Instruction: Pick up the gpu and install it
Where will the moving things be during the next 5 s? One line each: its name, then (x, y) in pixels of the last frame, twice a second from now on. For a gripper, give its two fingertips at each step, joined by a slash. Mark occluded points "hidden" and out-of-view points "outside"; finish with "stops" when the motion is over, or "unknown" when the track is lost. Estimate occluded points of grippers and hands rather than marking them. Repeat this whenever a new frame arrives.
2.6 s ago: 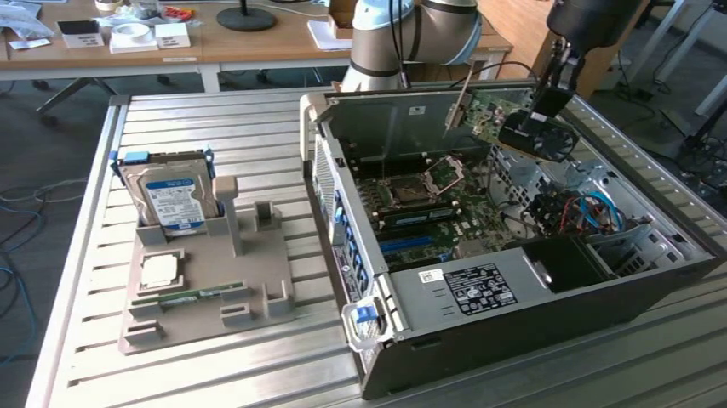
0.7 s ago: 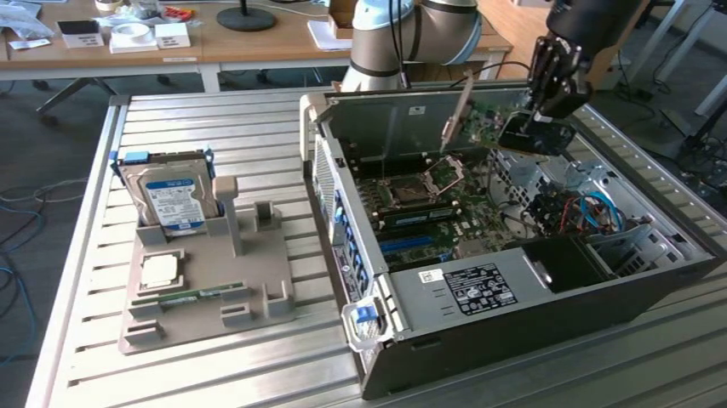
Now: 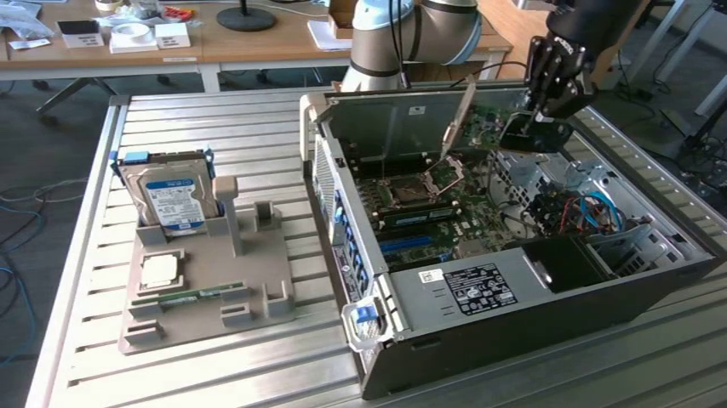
green and black graphics card: (510, 129) (509, 130) (509, 131) (508, 131) (508, 132) (508, 133) (502, 136) (498, 137) (494, 138) stops
gripper: (527, 123)/(531, 131) (526, 123)/(532, 131) (525, 123)/(532, 131) (525, 123)/(532, 131) (526, 124)/(533, 132) (525, 124)/(533, 133) (519, 126)/(526, 135) (515, 127)/(522, 136) (512, 129)/(519, 138) stops

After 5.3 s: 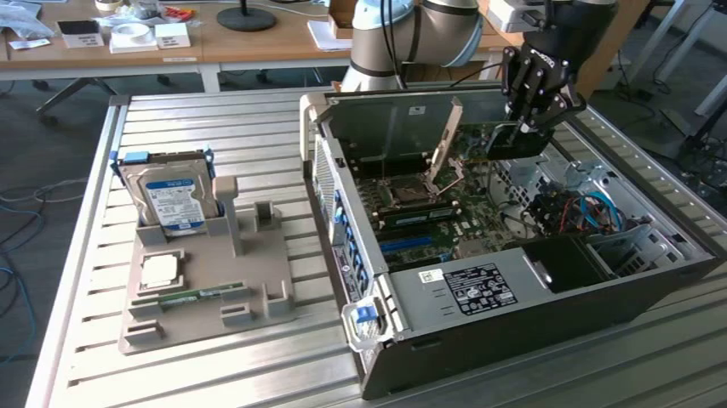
green and black graphics card: (491, 142) (489, 142) (485, 144) (481, 148) (476, 152) (471, 156) (470, 156) stops
gripper: (509, 132)/(516, 141) (509, 132)/(516, 141) (504, 134)/(511, 143) (497, 140)/(503, 148) (493, 143)/(499, 152) (490, 146)/(496, 155) (489, 147)/(495, 155) (488, 147)/(494, 156) stops

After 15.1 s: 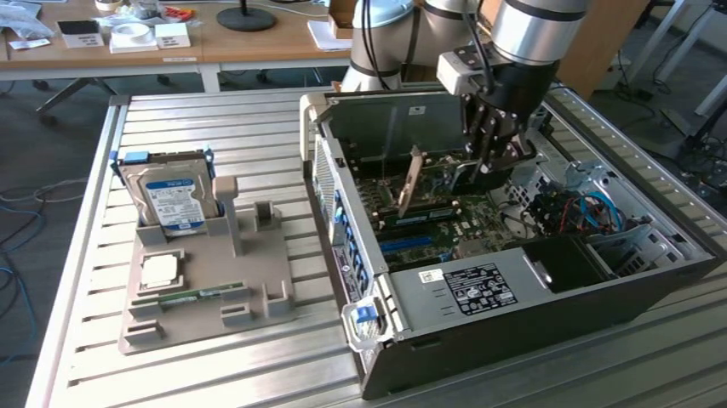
green and black graphics card: (450, 180) (446, 184) (442, 187) (438, 190) (436, 192) (434, 194) (432, 199) (429, 203) stops
gripper: (472, 169)/(478, 179) (465, 174)/(471, 183) (459, 180)/(465, 189) (457, 182)/(463, 191) (457, 183)/(463, 192) (457, 185)/(462, 194) (454, 190)/(459, 199) (451, 194)/(456, 203) stops

